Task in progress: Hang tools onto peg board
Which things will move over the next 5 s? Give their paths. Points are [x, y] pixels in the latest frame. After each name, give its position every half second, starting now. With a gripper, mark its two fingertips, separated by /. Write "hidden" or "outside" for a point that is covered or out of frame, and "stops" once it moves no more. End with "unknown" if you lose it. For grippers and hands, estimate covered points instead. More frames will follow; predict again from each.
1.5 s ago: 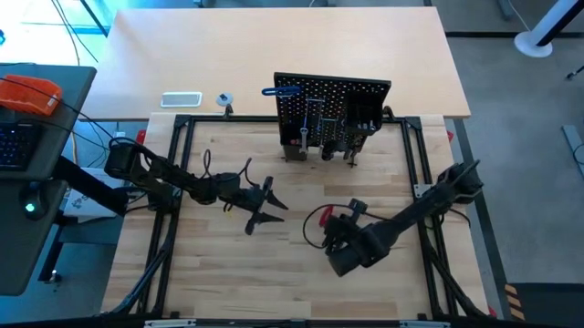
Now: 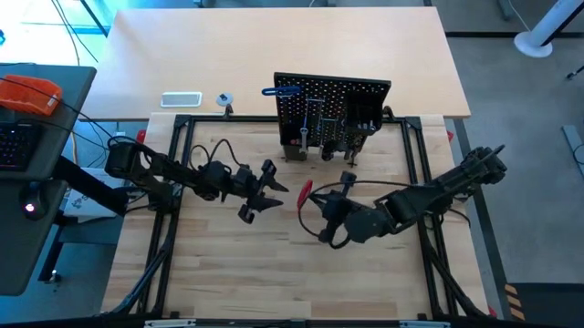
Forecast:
red-handled tool: [304, 196] [300, 186] [299, 184] [301, 184] [302, 179] [301, 172] [297, 166] [293, 165] stops
robot's left gripper: [288, 191]/[283, 203] [297, 181]/[294, 193] [301, 178]/[300, 190] [300, 179]/[299, 191] [296, 174]/[297, 187] [294, 170]/[297, 188] [292, 162]/[297, 179] [291, 157]/[297, 172] [293, 160]/[297, 170] [296, 166]/[298, 172] [297, 170]/[298, 173]
robot's right gripper: [309, 196]/[309, 196] [301, 184]/[301, 184] [301, 182]/[301, 182] [302, 182]/[302, 182] [304, 177]/[304, 177] [306, 169]/[306, 169] [297, 164]/[297, 164] [293, 164]/[293, 164] [291, 164]/[291, 164] [294, 169]/[294, 169] [298, 173]/[298, 173]

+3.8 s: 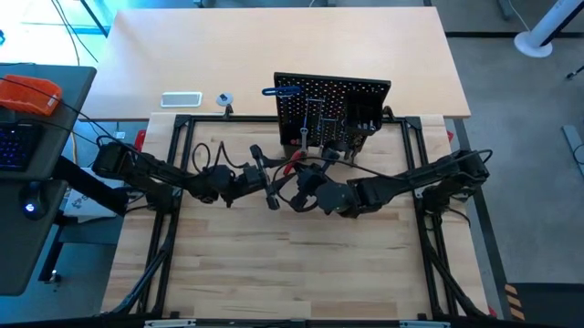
red-handled tool: [291, 165] [291, 166] [291, 167] [291, 169] [289, 158] [281, 137] [282, 130] [285, 128] [288, 132] [291, 137] [291, 138]
robot's left gripper: [293, 159]/[297, 171] [295, 163]/[298, 172] [297, 169]/[298, 172] [296, 167]/[296, 170] [293, 157]/[294, 160] [281, 133]/[283, 136] [287, 125]/[288, 128] [289, 126]/[290, 128] [289, 128]/[291, 132] [288, 126]/[292, 134] [280, 125]/[284, 136]
robot's right gripper: [291, 164]/[291, 164] [293, 166]/[293, 166] [296, 171]/[296, 171] [303, 172]/[303, 172] [307, 184]/[313, 175] [337, 201]/[343, 193] [342, 206]/[349, 197] stops

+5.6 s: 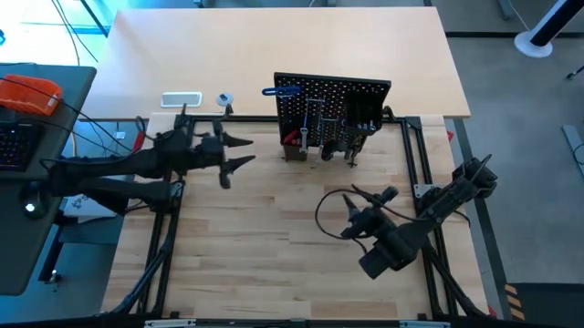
robot's left gripper: [255, 142]/[257, 155] [247, 150]/[249, 163] [248, 155]/[249, 168] [239, 159]/[238, 173] [219, 161]/[218, 175] [224, 164]/[224, 177] [225, 163]/[225, 176] [228, 163]/[228, 176] [237, 175]/[237, 186] [234, 168]/[234, 180] [233, 168]/[234, 179]
robot's right gripper: [344, 194]/[352, 186] [352, 176]/[361, 168] [371, 145]/[381, 137] [343, 157]/[347, 146] [334, 165]/[334, 153] [333, 163]/[332, 152] [347, 167]/[346, 156] [351, 178]/[349, 168] [355, 186]/[354, 176] [366, 182]/[365, 172] [370, 178]/[370, 168]

